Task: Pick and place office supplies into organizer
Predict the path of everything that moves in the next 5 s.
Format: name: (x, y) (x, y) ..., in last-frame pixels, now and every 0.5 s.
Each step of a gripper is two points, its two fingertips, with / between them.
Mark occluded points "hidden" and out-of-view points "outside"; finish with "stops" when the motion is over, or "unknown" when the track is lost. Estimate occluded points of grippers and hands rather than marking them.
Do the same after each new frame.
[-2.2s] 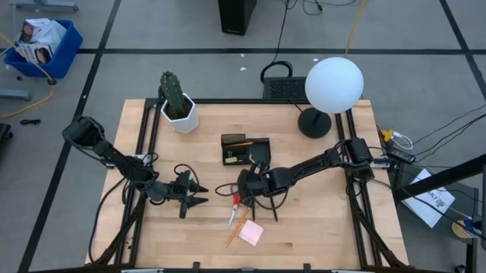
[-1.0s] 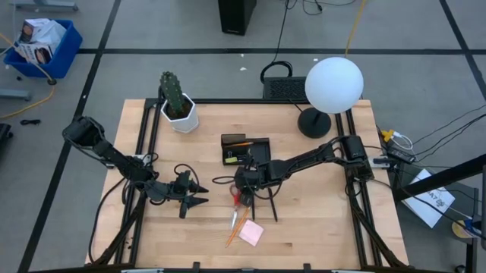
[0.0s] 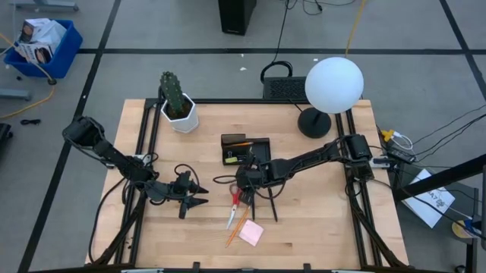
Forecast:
red-handled scissors: (235, 202) (235, 202) (235, 202) (235, 202) (235, 202) (235, 202) (236, 202) (245, 206) (245, 202) (238, 199) (235, 196)
black pen: (253, 202) (253, 202) (253, 202) (253, 202) (253, 202) (253, 202) (253, 202) (266, 204) stops
orange pencil: (238, 226) (238, 226) (238, 226) (238, 226) (238, 226) (238, 226) (238, 226) (249, 227) stops
robot's right gripper: (241, 186)/(244, 181) (243, 186)/(245, 181) (240, 192)/(242, 187) (243, 184)/(246, 180) (242, 189)/(246, 182) (242, 188)/(246, 181) (244, 191)/(247, 185) (243, 186)/(243, 186) (237, 179)/(237, 179) (230, 177)/(231, 176) (227, 176)/(227, 175)

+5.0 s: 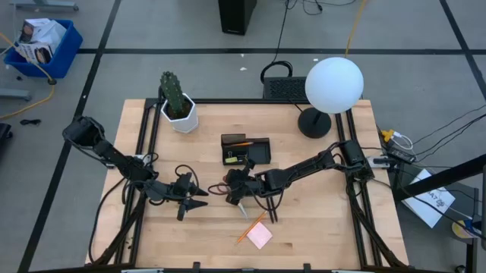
red-handled scissors: (235, 196) (230, 174) (226, 151) (224, 138) (223, 132) (224, 130) (226, 136) stops
robot's right gripper: (227, 176)/(227, 175) (224, 168)/(224, 168) (218, 139)/(219, 139) (223, 105)/(224, 105) (223, 103)/(223, 103) (221, 113)/(221, 113) (226, 130)/(226, 130) (228, 137)/(229, 137) (235, 147)/(240, 143) (249, 163)/(253, 161) (259, 204)/(260, 202)

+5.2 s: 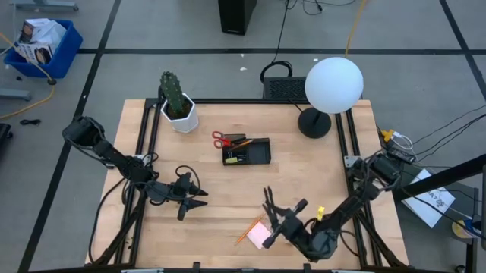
black pen: (273, 203) (273, 203) (273, 203) (273, 203) (273, 203) (273, 203) (279, 200) (265, 184) hidden (235, 136) (233, 138)
robot's right gripper: (263, 205)/(265, 203) (238, 223)/(238, 221) (268, 198)/(269, 197) (269, 196)/(270, 195) (267, 194)/(271, 191) (270, 193)/(273, 190) (276, 195)/(277, 194) (259, 180)/(259, 180) (233, 151)/(233, 151) (227, 126)/(228, 125) (224, 132)/(225, 132)

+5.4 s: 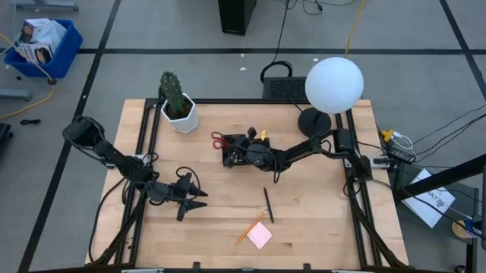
black pen: (269, 205) (269, 205) (269, 205) (269, 205) (269, 205) (262, 198) (256, 191) (249, 184) (235, 157) (232, 136) (232, 137)
robot's right gripper: (223, 138)/(225, 135) (223, 150)/(228, 142) (253, 178)/(258, 173) (266, 192)/(270, 188) (263, 195)/(267, 191) (266, 193)/(267, 192) (258, 187)/(259, 186) (239, 176)/(239, 175) (223, 146)/(223, 145) (225, 124)/(225, 123) (225, 128)/(225, 127)

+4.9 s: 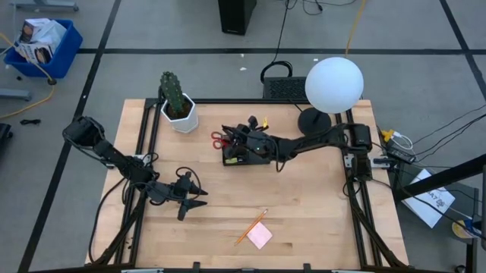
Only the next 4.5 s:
robot's right gripper: (223, 126)/(224, 126) (234, 133)/(234, 132) (228, 140)/(230, 136) (221, 166)/(222, 161) (242, 202)/(242, 198) (266, 232)/(268, 230) (273, 241)/(276, 239) (269, 239)/(274, 237) (266, 233)/(270, 231) (264, 237)/(267, 236)

